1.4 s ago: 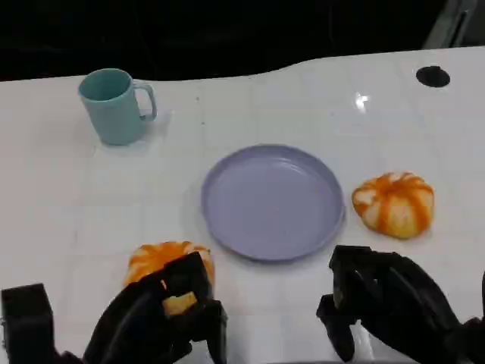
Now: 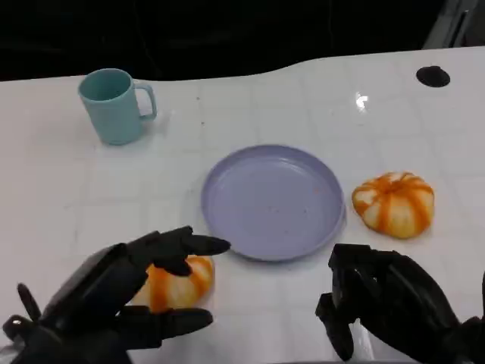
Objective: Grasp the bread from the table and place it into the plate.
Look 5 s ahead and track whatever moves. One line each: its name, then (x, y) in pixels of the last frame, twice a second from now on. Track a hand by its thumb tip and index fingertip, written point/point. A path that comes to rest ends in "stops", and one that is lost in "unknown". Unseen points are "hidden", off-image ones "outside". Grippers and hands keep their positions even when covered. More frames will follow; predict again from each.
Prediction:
orange-striped bread roll: (170, 279) (170, 279) (170, 279) (172, 277) (173, 269) (165, 262) (157, 232) (177, 202) (211, 190) (243, 192) (252, 207)
left robot hand: (211, 318)/(230, 246) (180, 335)/(209, 240) (168, 318)/(196, 235) (166, 312)/(192, 250) (170, 306)/(188, 245) (166, 294)/(179, 243) (161, 262)/(167, 210) (176, 231)/(186, 180) (208, 218)/(224, 169) (237, 218)/(258, 170) (240, 228)/(268, 178)

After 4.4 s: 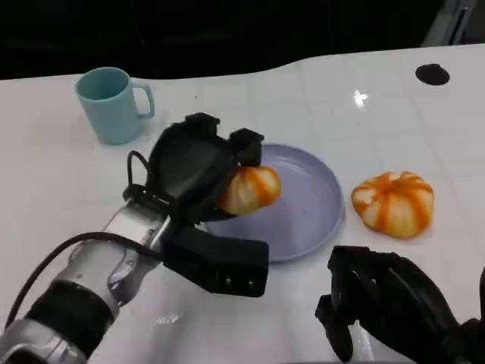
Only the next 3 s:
orange-striped bread roll: (241, 188) (251, 206) (256, 212) (257, 216) stops
left robot hand: (236, 215)/(256, 167) (241, 230)/(265, 184) (236, 219)/(277, 155) (249, 227)/(280, 166) (249, 245)/(278, 200) (242, 283)/(243, 275) (236, 299)/(229, 300)

